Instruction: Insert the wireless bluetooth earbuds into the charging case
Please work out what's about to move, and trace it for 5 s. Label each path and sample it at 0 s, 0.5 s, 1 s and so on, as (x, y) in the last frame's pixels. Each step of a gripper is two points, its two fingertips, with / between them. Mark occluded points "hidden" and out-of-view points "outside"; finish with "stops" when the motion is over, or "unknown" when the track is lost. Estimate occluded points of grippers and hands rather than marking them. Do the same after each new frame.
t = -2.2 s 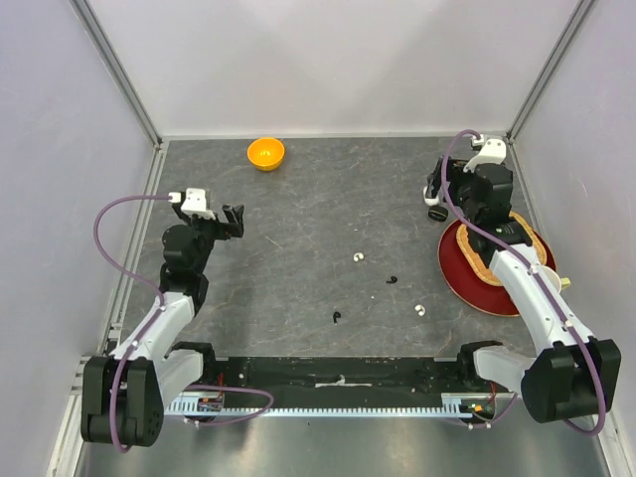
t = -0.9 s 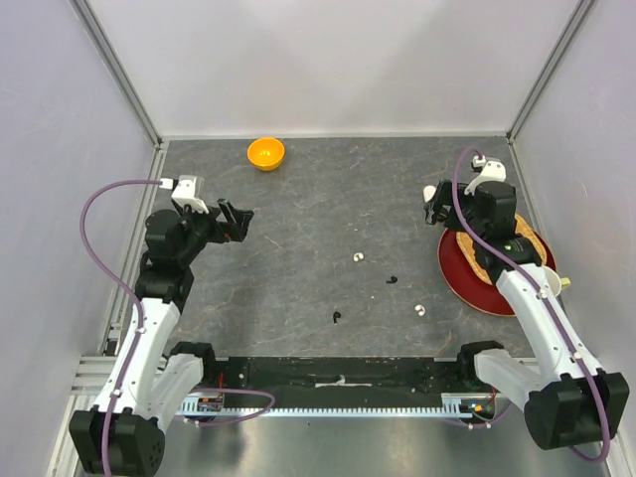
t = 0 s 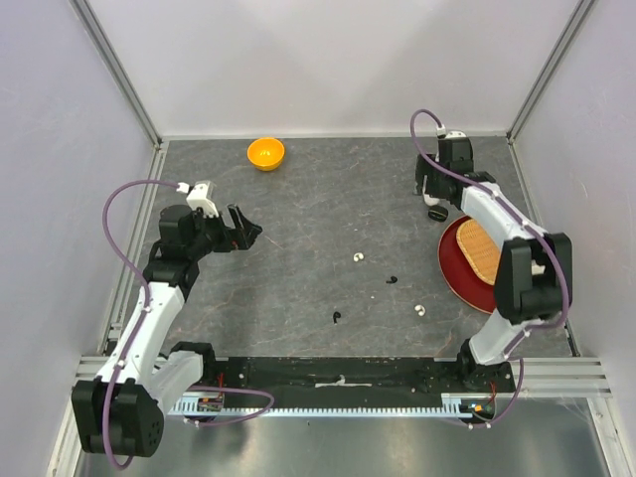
white charging case: (431, 196) (431, 196) (431, 196) (429, 196) (410, 194) (376, 209) (367, 235) (359, 246) (351, 252) hidden hidden
robot's left gripper: (233, 229)/(260, 228) (234, 229)/(260, 227) (234, 230)/(261, 227) (236, 230)/(262, 227) (234, 220)/(260, 217) (258, 227)/(278, 225) (314, 231)/(329, 236) (333, 241)/(348, 246) (343, 249)/(354, 252) (346, 249)/(357, 251) (351, 247)/(355, 248)
robot's right gripper: (420, 188)/(447, 191) (424, 192)/(447, 195) (423, 197)/(444, 199) (430, 198)/(438, 199) (411, 186)/(421, 186) (369, 220)/(378, 214) (366, 247)/(372, 235) (354, 256)/(360, 244) (346, 260)/(351, 248) (345, 256)/(351, 243) (345, 252)/(352, 239)

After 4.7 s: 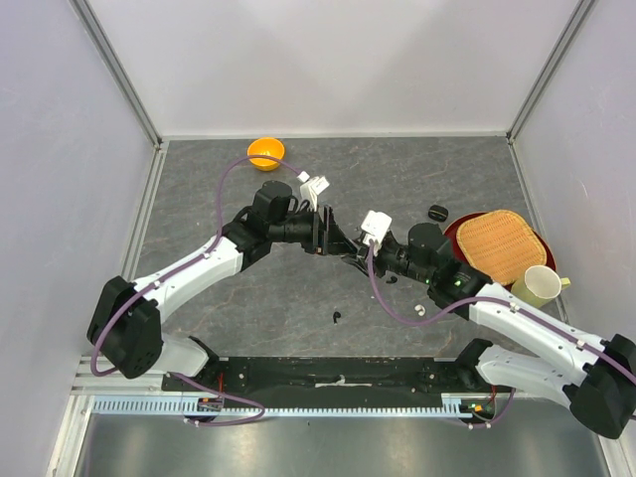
white charging case: hidden hidden (297, 235) (300, 229) (304, 229) (308, 233) stops
robot's left gripper: (346, 249)/(356, 251) (349, 247)/(353, 248) (301, 215)/(306, 218) (302, 225)/(306, 232) (310, 228)/(313, 236) (312, 229)/(315, 237) (312, 229)/(316, 237) (313, 226)/(320, 239) (311, 223)/(318, 237) (313, 226)/(317, 234) (313, 228)/(317, 235)
robot's right gripper: (345, 254)/(352, 242) (341, 256)/(358, 232) (343, 222)/(368, 214) (323, 227)/(330, 243) (311, 226)/(313, 245) (311, 227)/(311, 237) (311, 229)/(311, 239) (313, 226)/(311, 235) (313, 224)/(312, 234) (313, 225)/(312, 235) (314, 225)/(316, 242)

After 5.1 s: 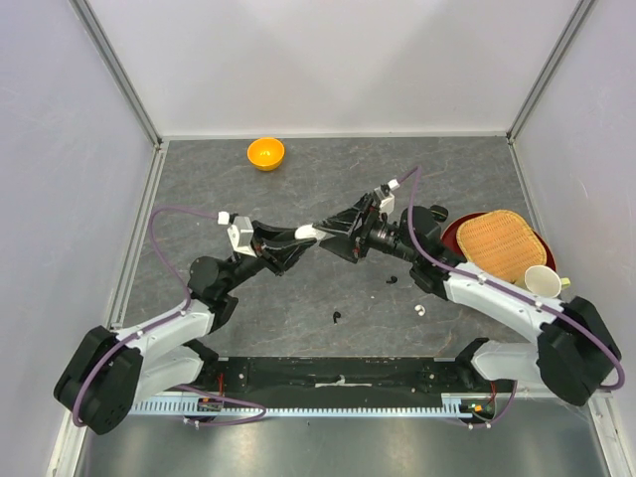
robot's left gripper: (312, 231)/(315, 238) (314, 239)/(318, 246) (319, 239)/(322, 246) (319, 238)/(322, 246) (318, 237)/(321, 245) (320, 243)/(322, 252) (315, 233)/(318, 242) (316, 231)/(320, 239) (316, 230)/(320, 239) (316, 228)/(319, 237) (305, 235)/(309, 243)
robot's right gripper: (315, 225)/(321, 242) (329, 228)/(349, 226) (330, 243)/(350, 236) (327, 241)/(346, 236) (324, 238)/(340, 238) (322, 225)/(336, 227) (322, 231)/(332, 236) (318, 234)/(322, 239) (318, 233)/(320, 236) (317, 232)/(322, 238) (341, 226)/(353, 231)

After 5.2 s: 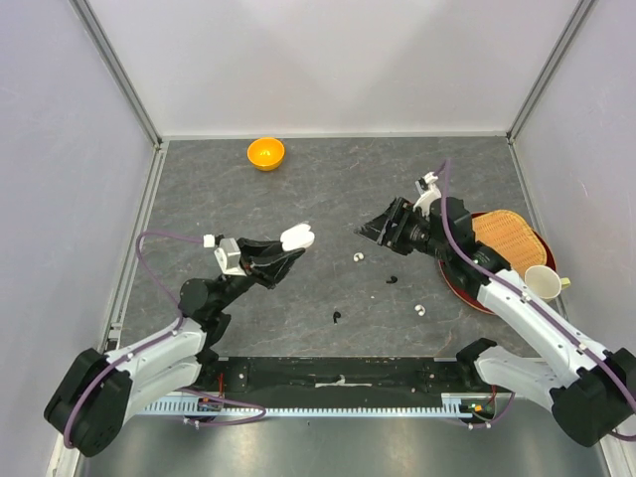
white charging case: (297, 237) (294, 247) (302, 256) (305, 259) stops
robot's left gripper: (299, 240)/(304, 248) (295, 250)/(299, 258) (305, 260)/(308, 268) stops
robot's right gripper: (357, 230)/(372, 236) (389, 261)/(403, 265) (422, 292)/(429, 296) (428, 306)/(434, 310) (421, 303)/(428, 308) (417, 302)/(422, 305) (416, 304)/(418, 305) (415, 305)/(419, 308) (412, 310)/(419, 314) stops

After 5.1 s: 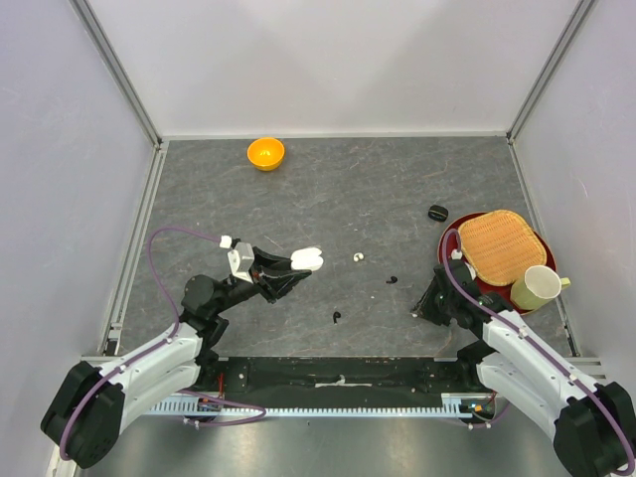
white charging case: (307, 259) (308, 259) (307, 259) (306, 259) (306, 259) (306, 259) (306, 259) (307, 261) (312, 268) (318, 274) (323, 274)
white earbud: (415, 314) (412, 307) (407, 301) (402, 302) (402, 303) (403, 303) (402, 299) (389, 277) (356, 241) (342, 261) (344, 277)
robot's left gripper: (307, 263)/(310, 270) (308, 263)/(311, 270) (308, 263)/(311, 270) (307, 263)/(310, 270) (307, 263)/(310, 270) (307, 263)/(310, 270) (307, 263)/(310, 270) (307, 263)/(310, 271) (313, 270)/(315, 279) (320, 275)/(320, 285) (323, 276)/(322, 285)
robot's right gripper: (413, 311)/(417, 313) (414, 311)/(416, 312) (404, 293)/(406, 294) (399, 300)/(404, 302) (399, 298)/(405, 300) (401, 298)/(407, 300) (404, 299)/(404, 299) (394, 277)/(394, 277) (345, 234)/(345, 234) (343, 260)/(343, 260) (344, 274)/(344, 274)

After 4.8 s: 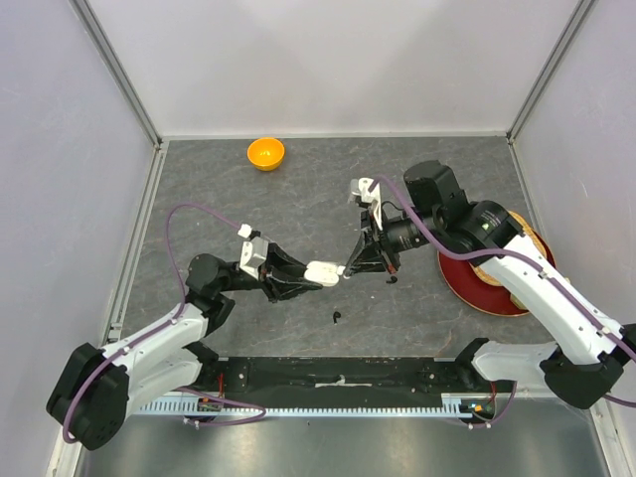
white earbud: (343, 272) (339, 278) (331, 278) (330, 277) (329, 276) (328, 275) (332, 275) (328, 277) (324, 281) stops
robot's right gripper: (345, 270)/(345, 270) (339, 273)/(339, 273) (333, 275)/(333, 275) (332, 276)/(332, 276) (333, 276)/(333, 276) (333, 282)/(335, 265) (345, 246)/(359, 215) (378, 205)/(396, 199) (366, 238)/(380, 239) (354, 246)/(366, 248) (354, 242)/(362, 244)

